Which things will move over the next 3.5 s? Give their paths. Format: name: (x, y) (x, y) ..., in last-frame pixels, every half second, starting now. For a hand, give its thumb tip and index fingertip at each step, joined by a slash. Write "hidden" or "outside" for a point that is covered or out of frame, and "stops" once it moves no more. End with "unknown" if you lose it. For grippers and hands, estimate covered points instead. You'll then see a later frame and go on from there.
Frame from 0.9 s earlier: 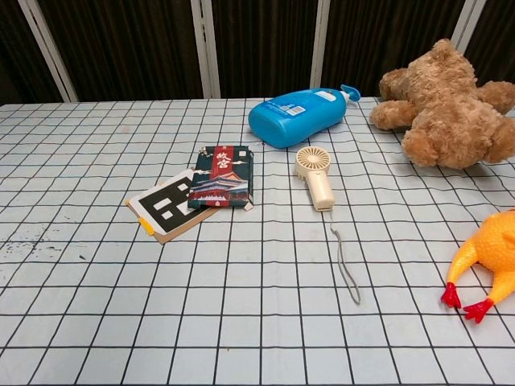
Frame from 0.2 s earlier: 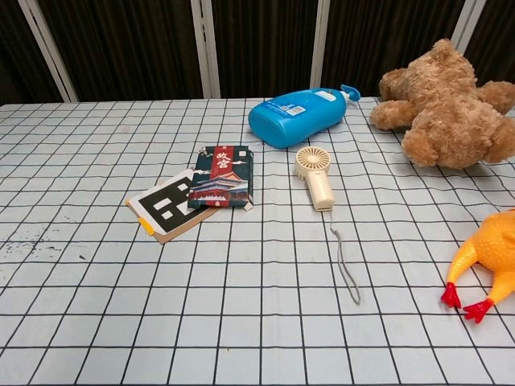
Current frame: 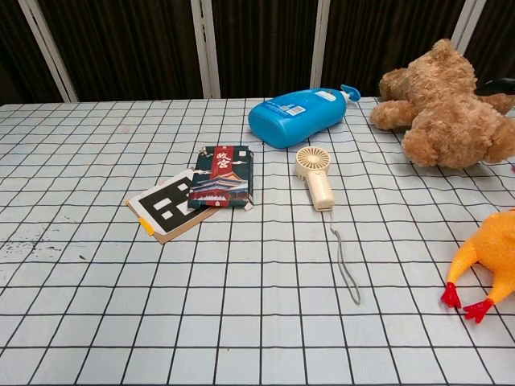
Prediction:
five-fingered robot hand: (513, 166)/(476, 92) (365, 179)/(330, 146) (344, 196)/(315, 166) (345, 199)/(319, 169) (345, 199)/(319, 170) (348, 205)/(319, 173) (348, 206)/(319, 175) (377, 129)/(344, 87)

